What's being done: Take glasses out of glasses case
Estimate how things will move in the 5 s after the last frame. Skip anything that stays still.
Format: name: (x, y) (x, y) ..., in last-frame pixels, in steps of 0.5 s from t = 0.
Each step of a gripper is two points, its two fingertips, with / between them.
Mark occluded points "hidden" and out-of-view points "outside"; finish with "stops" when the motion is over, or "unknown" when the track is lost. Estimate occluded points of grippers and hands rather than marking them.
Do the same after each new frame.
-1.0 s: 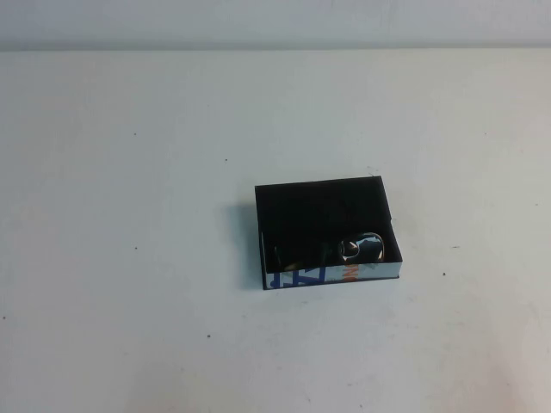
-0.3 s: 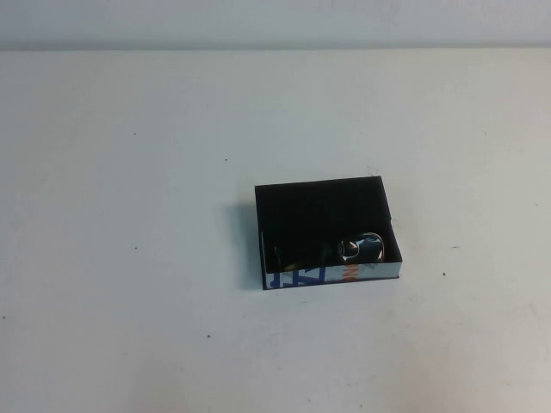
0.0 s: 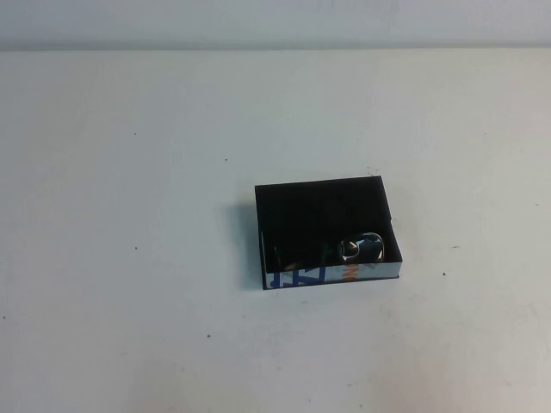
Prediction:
black-framed glasses: (328, 252) (328, 252) (330, 257) (331, 262) (331, 262) (331, 257) (329, 231) (349, 195) (483, 264) (500, 292) (497, 291)
robot's right gripper: outside outside (425, 217)/(425, 211) (351, 227)/(347, 203) (338, 243)/(335, 221) (334, 245)/(332, 223) (335, 250)/(334, 234) (356, 191)/(358, 186) (498, 252)/(505, 252) (512, 283)/(520, 284) (521, 197)/outside

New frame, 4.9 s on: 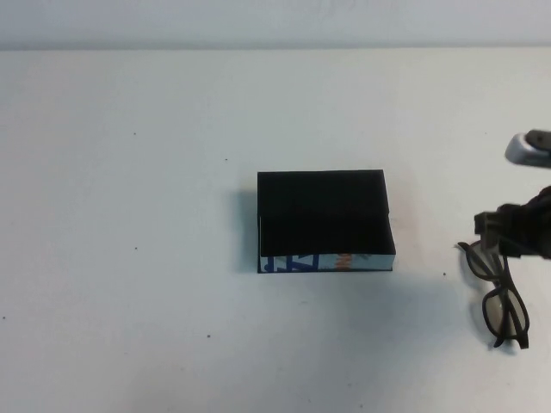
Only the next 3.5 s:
robot's right gripper: (509, 230)/(541, 233) outside outside outside outside outside stops

